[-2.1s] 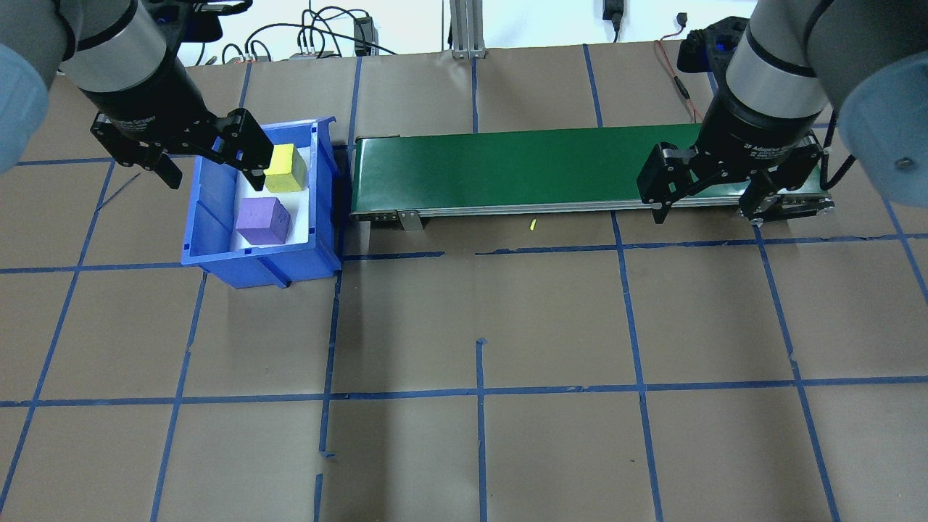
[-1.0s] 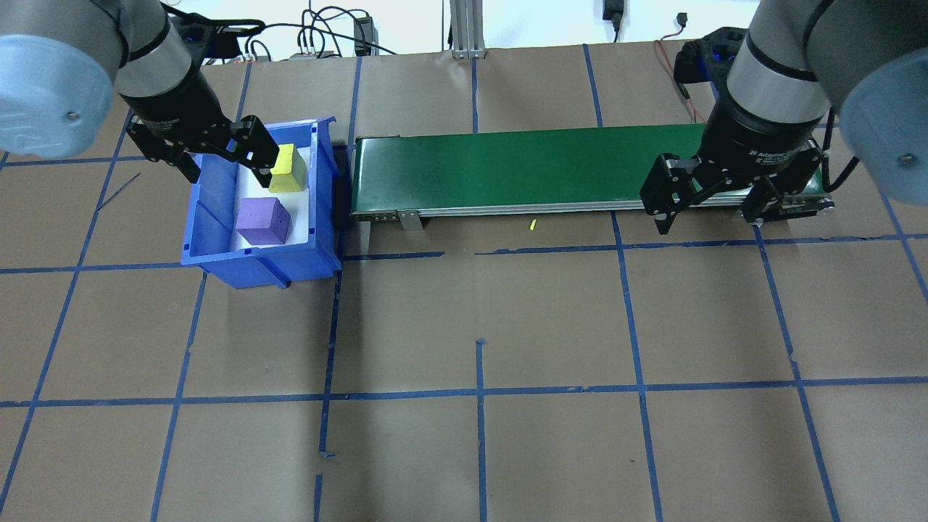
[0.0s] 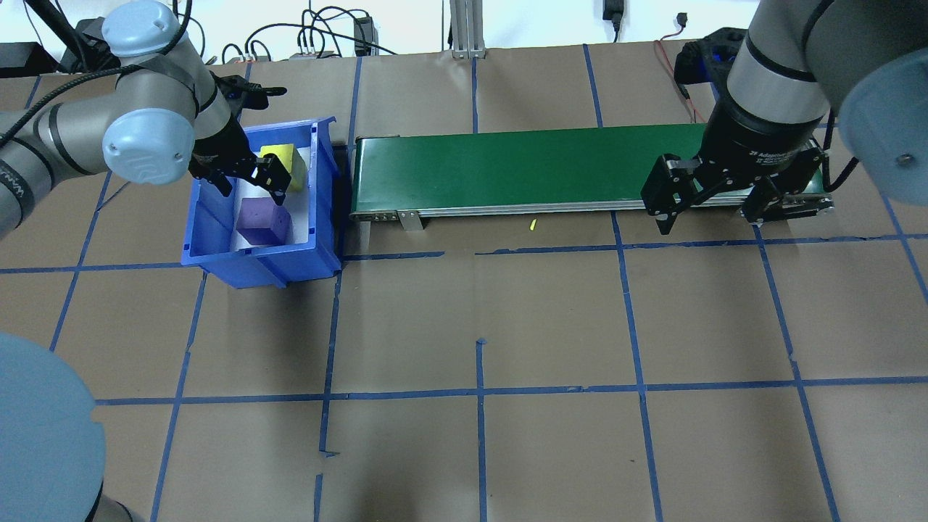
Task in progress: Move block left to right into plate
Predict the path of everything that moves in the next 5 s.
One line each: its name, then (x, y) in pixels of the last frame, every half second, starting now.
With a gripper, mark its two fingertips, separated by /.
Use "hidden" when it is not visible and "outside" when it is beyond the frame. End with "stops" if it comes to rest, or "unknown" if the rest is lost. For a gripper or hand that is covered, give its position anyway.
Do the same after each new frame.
purple block: (262, 220) (262, 219) (258, 210) (250, 160) (318, 141) (373, 148) (389, 162) (410, 167) (426, 165) (442, 165) (466, 164)
robot's left gripper: (232, 193)/(281, 201) (254, 213)/(279, 217) (255, 213)/(270, 214) (245, 162)/(262, 162) (315, 140)/(335, 139) (363, 151)/(399, 151) (361, 158)/(412, 159) (341, 134)/(395, 134) (258, 128)/(311, 120) (242, 151)/(291, 147) (271, 174)/(292, 173)
robot's right gripper: (664, 228)/(745, 217) (665, 227)/(745, 217) (665, 228)/(745, 217) (665, 228)/(745, 217) (666, 228)/(746, 217) (666, 227)/(746, 216) (669, 215)/(748, 199) (646, 195)/(720, 179) (602, 123)/(665, 116) (575, 115)/(631, 119) (558, 125)/(609, 138)

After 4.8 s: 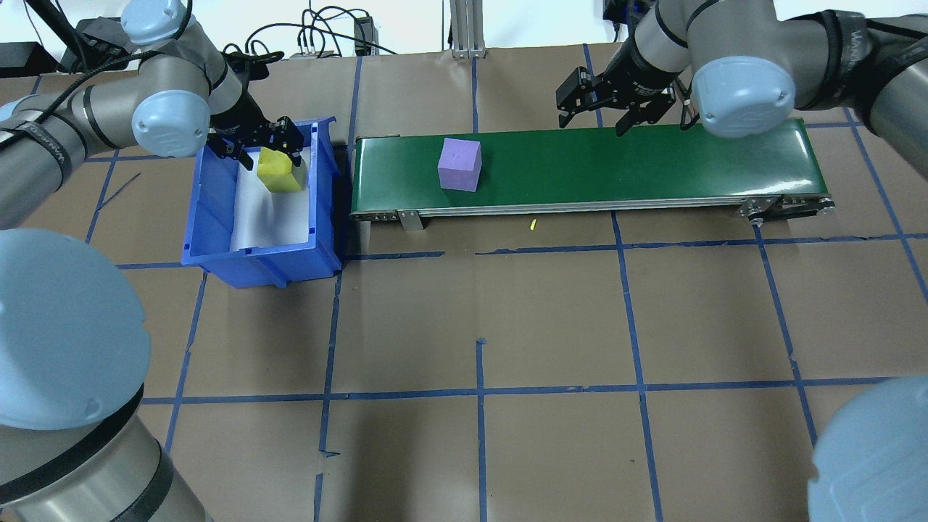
purple block: (460, 164) (479, 164) (497, 162) (516, 162) (536, 161) (555, 161) (572, 160) (606, 151) (712, 143) (909, 173) hidden
yellow block: (281, 168) (273, 163) (255, 132) (300, 133) (356, 151) (386, 161) (402, 160) (423, 158) (439, 158) (462, 157) (481, 156)
robot's left gripper: (260, 168)/(294, 165) (270, 169)/(290, 167) (245, 135)/(267, 133) (300, 137)/(323, 137) (361, 156)/(385, 156) (364, 159)/(410, 159) (359, 149)/(410, 150) (312, 132)/(372, 132) (241, 139)/(313, 138) (217, 152)/(293, 152) (183, 158)/(261, 159)
robot's right gripper: (563, 123)/(615, 132) (551, 129)/(601, 148) (546, 134)/(593, 157) (545, 139)/(592, 163) (545, 140)/(592, 163) (545, 142)/(591, 166) (548, 151)/(583, 168) (587, 153)/(613, 157) (722, 129)/(749, 121) (923, 194)/outside outside

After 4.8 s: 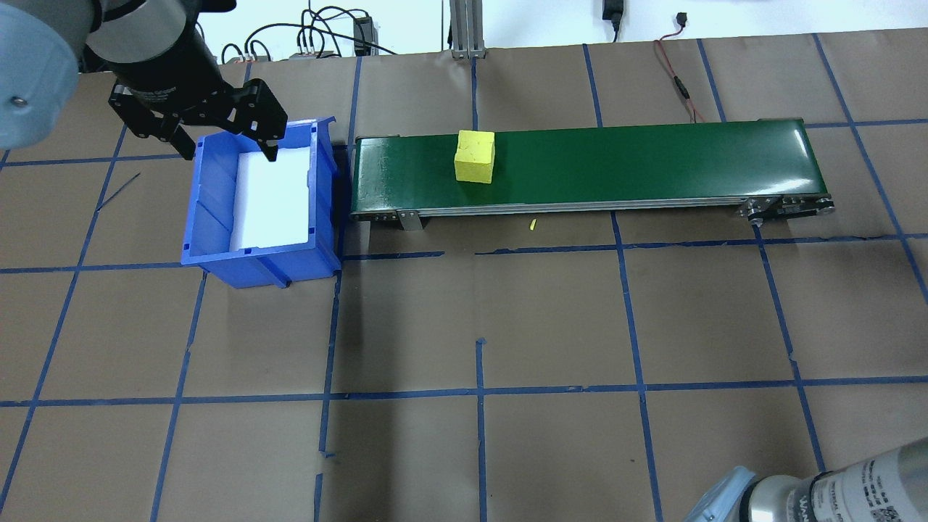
yellow block: (474, 157) (494, 155) (513, 154) (533, 154) (554, 153) (575, 152) (594, 152) (614, 151) (633, 152) (719, 151) hidden
robot's left gripper: (197, 154)/(274, 155) (179, 166)/(257, 165) stops
robot's right gripper: outside outside outside (925, 196)/outside (748, 150)/(801, 141) (647, 122)/(701, 127) (608, 119)/(656, 137) (604, 121)/(651, 139) (617, 147)/(632, 151) (676, 149)/(691, 147) (895, 203)/(910, 199)

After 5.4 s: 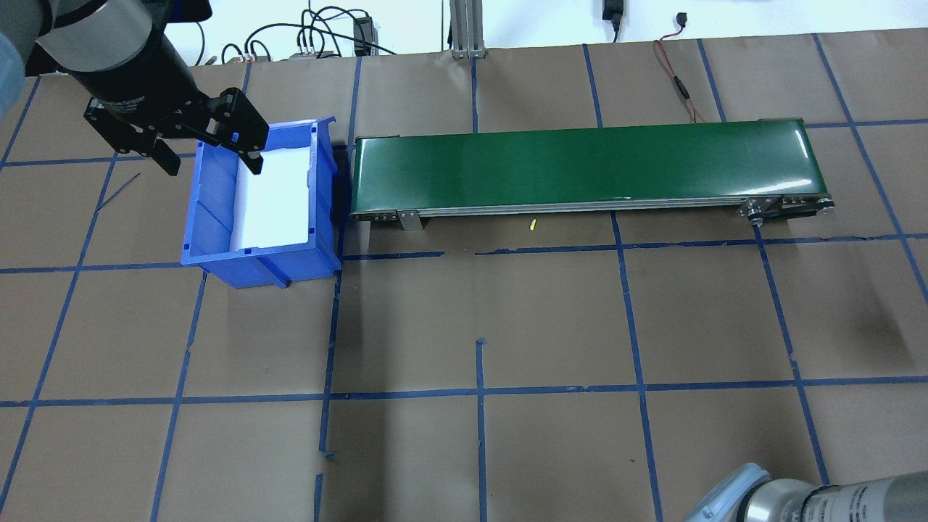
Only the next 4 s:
robot's right gripper: outside outside outside outside (914, 220)/outside (801, 149)/(878, 134) (724, 146)/(812, 140) (637, 195)/(718, 188) (628, 200)/(707, 193)

